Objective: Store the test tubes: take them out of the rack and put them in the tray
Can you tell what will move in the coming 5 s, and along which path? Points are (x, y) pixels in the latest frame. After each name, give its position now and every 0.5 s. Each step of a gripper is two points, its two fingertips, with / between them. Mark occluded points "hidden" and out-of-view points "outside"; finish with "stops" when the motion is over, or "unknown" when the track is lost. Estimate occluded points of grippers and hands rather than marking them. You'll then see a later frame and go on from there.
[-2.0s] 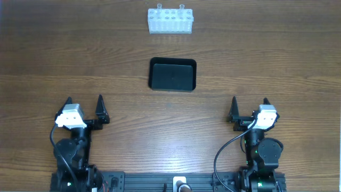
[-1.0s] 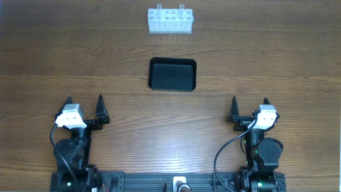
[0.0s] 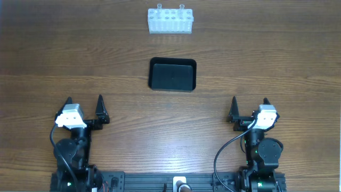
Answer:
robot's left gripper: (72, 98)/(100, 95) (72, 98)/(100, 95) (72, 98)/(100, 95) (61, 74)/(93, 72) (95, 34)/(126, 37) (125, 16)/(155, 16) (142, 2)/(169, 1) (150, 2)/(175, 4) (148, 7)/(172, 10) (151, 7)/(171, 9) (158, 8)/(165, 9)

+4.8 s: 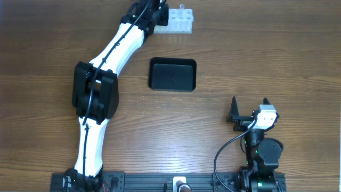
clear test tube: hidden hidden hidden hidden (145, 20) (148, 57) (156, 67) (158, 72) (159, 75) (164, 76) (168, 78)
robot's left gripper: (156, 7)/(166, 8) (160, 8)/(164, 9) (160, 9)/(163, 9) outside outside (146, 44)/(149, 44) (159, 55)/(162, 55) (160, 60)/(163, 60) (159, 63)/(164, 64) (161, 57)/(169, 57) (153, 2)/(175, 2)

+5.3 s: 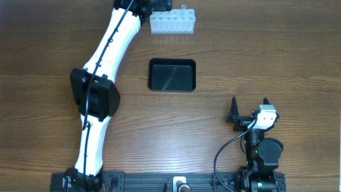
clear test tube: (162, 14) (162, 14) hidden hidden hidden (160, 10) (156, 26) (148, 54) (151, 68) (156, 73) (159, 75)
robot's left gripper: outside outside (157, 2)/(172, 3) (162, 4)/(166, 4) (162, 5)/(165, 5) outside outside (149, 38)/(151, 38) (155, 53)/(157, 53) (159, 63)/(162, 63) (161, 65)/(163, 65)

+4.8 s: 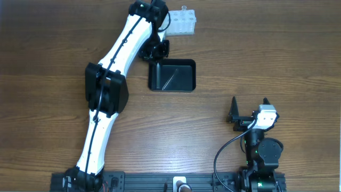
robot's left gripper: (161, 63)/(163, 63) (160, 64)/(164, 64) (154, 61)/(170, 60) (122, 13)/(153, 12) (94, 17)/(129, 14) (61, 43)/(93, 35) (52, 73)/(83, 71) (64, 89)/(91, 87) (71, 99)/(98, 94) stops

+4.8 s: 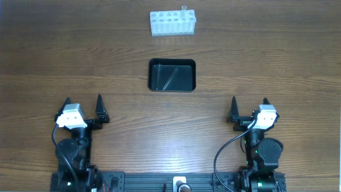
robot's right gripper: (235, 98)/(263, 98) (235, 98)/(263, 98) (235, 98)/(264, 98) (247, 100)/(280, 100) (251, 70)/(289, 66) (219, 25)/(253, 17) (189, 8)/(217, 4) (176, 13)/(199, 10) (175, 15)/(195, 13) (178, 13)/(194, 12) (181, 16)/(192, 15)

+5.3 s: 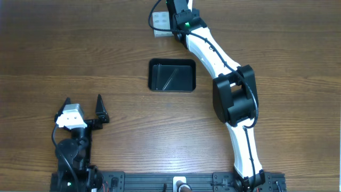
clear test tube: (170, 79) (170, 79) (170, 79) (170, 79) (170, 79) (170, 79) (170, 79) (170, 79) (172, 79) (181, 80) (183, 80)
clear test tube: hidden hidden hidden hidden (185, 53) (177, 69) (177, 75) (176, 76) (173, 77) (161, 77) (160, 77)
robot's right gripper: (185, 15)/(189, 15) (186, 15)/(188, 15) (183, 8)/(185, 8) (191, 2)/(193, 2) (184, 45)/(186, 45) (178, 61)/(179, 61) (178, 65)/(179, 65) (177, 68)/(179, 68) (177, 69)/(183, 69) (172, 66)/(184, 67) (172, 18)/(198, 17)

